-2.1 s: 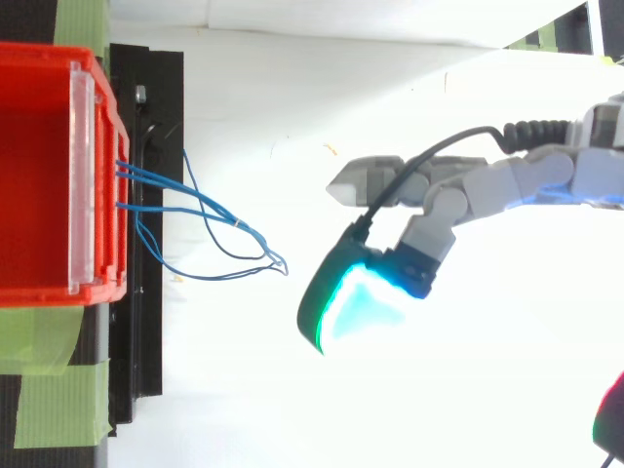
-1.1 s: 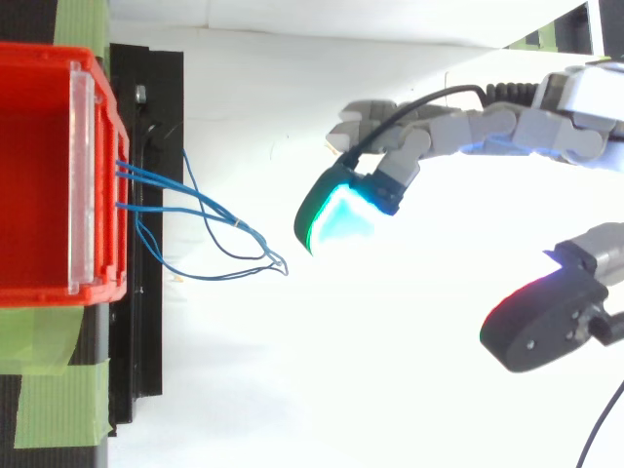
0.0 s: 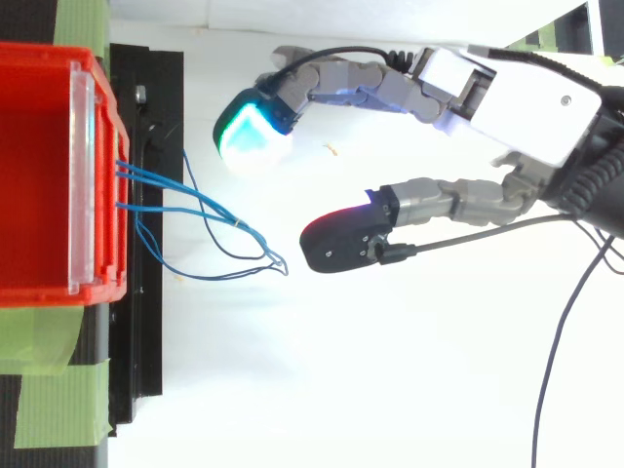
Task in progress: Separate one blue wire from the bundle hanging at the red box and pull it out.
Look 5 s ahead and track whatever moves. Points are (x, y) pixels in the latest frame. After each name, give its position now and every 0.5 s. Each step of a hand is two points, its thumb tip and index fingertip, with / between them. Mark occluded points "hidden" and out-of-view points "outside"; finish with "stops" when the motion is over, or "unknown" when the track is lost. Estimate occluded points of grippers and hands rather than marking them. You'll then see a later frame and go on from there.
blue wire: (213, 208) (213, 208) (213, 210) (207, 214) (206, 215) (208, 215) (209, 214) (213, 213) (221, 237) (238, 262) (259, 277)
blue wire with tie: (207, 226) (207, 226) (207, 229) (203, 237) (204, 235) (208, 235) (207, 236) (210, 237) (216, 255) (234, 276) (259, 292)
blue wire: (205, 240) (205, 240) (205, 243) (200, 254) (202, 253) (204, 252) (204, 256) (207, 255) (213, 270) (231, 288) (255, 301)
robot hand: (298, 227)/(237, 174) (258, 261)/(205, 203) (253, 271)/(210, 215) (239, 284)/(197, 226) (233, 286)/(200, 234) (230, 276)/(210, 243) (228, 268)/(212, 245) (229, 266)/(215, 246) (240, 293)/(226, 279) (259, 316)/(245, 312) (281, 324)/(267, 331)

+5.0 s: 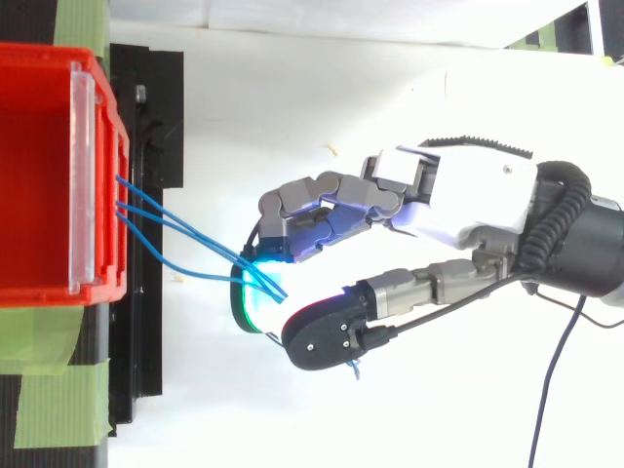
blue wire: (259, 277) (301, 289) (306, 282) (327, 275) (331, 273) (328, 271) (335, 230) (345, 200) (346, 195) (346, 194) (344, 189)
blue wire with tie: (259, 292) (303, 303) (309, 294) (324, 284) (327, 282) (322, 282) (330, 239) (338, 211) (339, 206) (340, 202) (340, 197)
blue wire: (255, 301) (299, 308) (304, 296) (320, 288) (324, 287) (321, 288) (325, 249) (331, 224) (332, 219) (332, 217) (333, 208)
robot hand: (281, 324)/(267, 331) (285, 306)/(271, 316) (285, 303)/(272, 313) (296, 297)/(283, 307) (296, 295)/(284, 305) (295, 292)/(281, 305) (316, 261)/(297, 263) (331, 249)/(309, 233) (332, 244)/(311, 230) (334, 229)/(312, 229) (333, 220)/(312, 224)

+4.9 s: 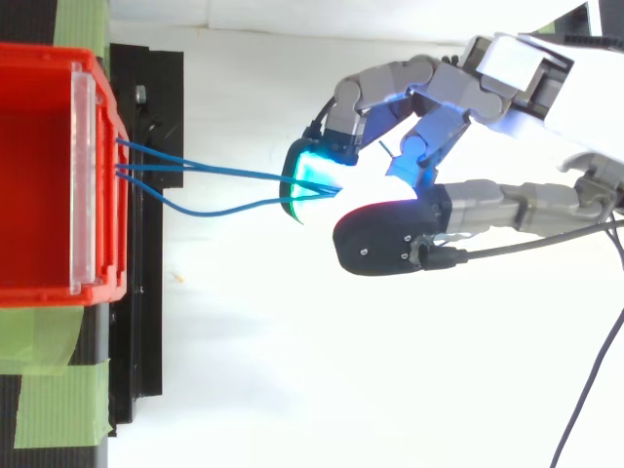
blue wire: (345, 191) (341, 183) (343, 176) (349, 169) (347, 163) (345, 157) (345, 152) (346, 155) (347, 157) stops
blue wire with tie: (340, 199) (338, 191) (341, 185) (347, 181) (345, 177) (343, 174) (342, 172) (343, 173) (343, 178) stops
blue wire: (333, 210) (331, 202) (335, 196) (341, 192) (338, 188) (336, 184) (334, 181) (337, 186) (336, 191) stops
robot hand: (333, 222)/(312, 225) (329, 210)/(311, 217) (332, 207)/(315, 208) (339, 208)/(321, 200) (340, 195)/(322, 193) (340, 183)/(322, 187) (341, 176)/(323, 181) (338, 191)/(322, 180) (339, 205)/(321, 181) (339, 219)/(321, 182) (339, 218)/(321, 184)

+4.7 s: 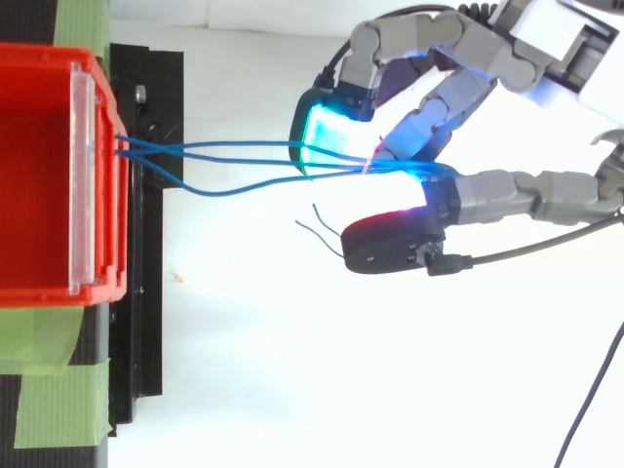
robot hand: (339, 224)/(321, 182) (338, 214)/(321, 184) (338, 211)/(322, 186) (341, 228)/(322, 185) (342, 212)/(322, 185) (339, 213)/(322, 186) (338, 221)/(322, 186) (341, 238)/(322, 186) (343, 222)/(322, 186) (340, 225)/(322, 186) (339, 232)/(318, 190)

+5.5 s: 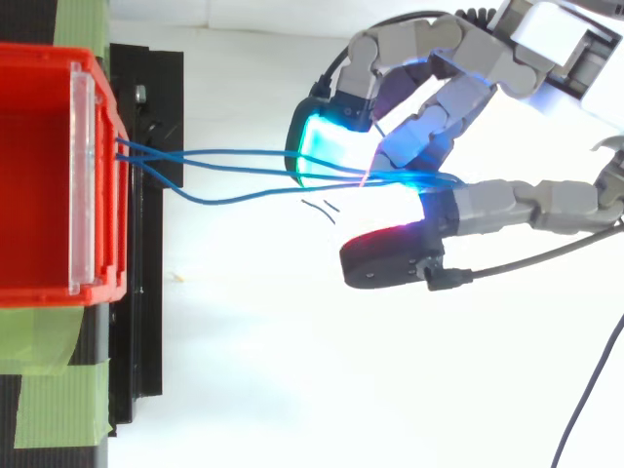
robot hand: (338, 239)/(314, 193) (337, 228)/(313, 194) (335, 217)/(312, 196) (334, 216)/(312, 196) (334, 221)/(312, 196) (337, 237)/(310, 196) (340, 238)/(308, 195) (339, 222)/(308, 195) (336, 214)/(308, 193) stops

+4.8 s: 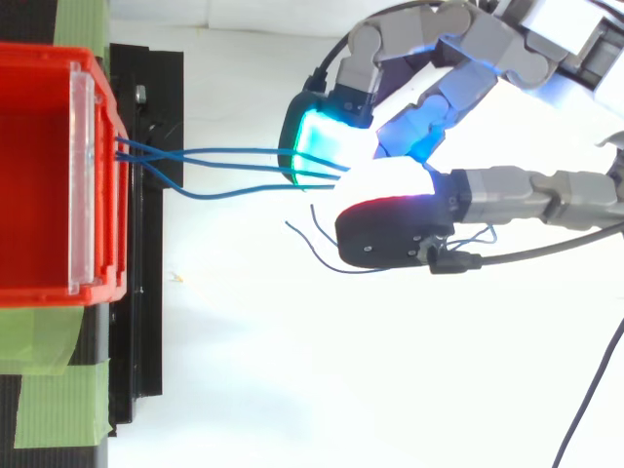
blue wire: (344, 169) (344, 170) (343, 175) (343, 177) (343, 177) (343, 178) (341, 176) (335, 177) (331, 181) (323, 185) (314, 205)
blue wire with tie: (339, 192) (339, 190) (339, 192) (339, 197) (325, 203) (250, 235) (199, 253) (199, 254) (197, 259) (198, 259) (187, 278)
blue wire: (331, 208) (331, 203) (332, 205) (304, 223) (192, 246) (197, 259) (192, 265) (193, 265) (191, 271) (192, 271) (182, 289)
robot hand: (335, 210)/(308, 190) (334, 214)/(306, 189) (334, 229)/(304, 187) (335, 240)/(303, 187) (336, 243)/(303, 186) (340, 245)/(303, 187) (340, 238)/(305, 190) (336, 228)/(308, 196) (336, 230)/(306, 203) (336, 241)/(307, 214) (339, 276)/(302, 242)

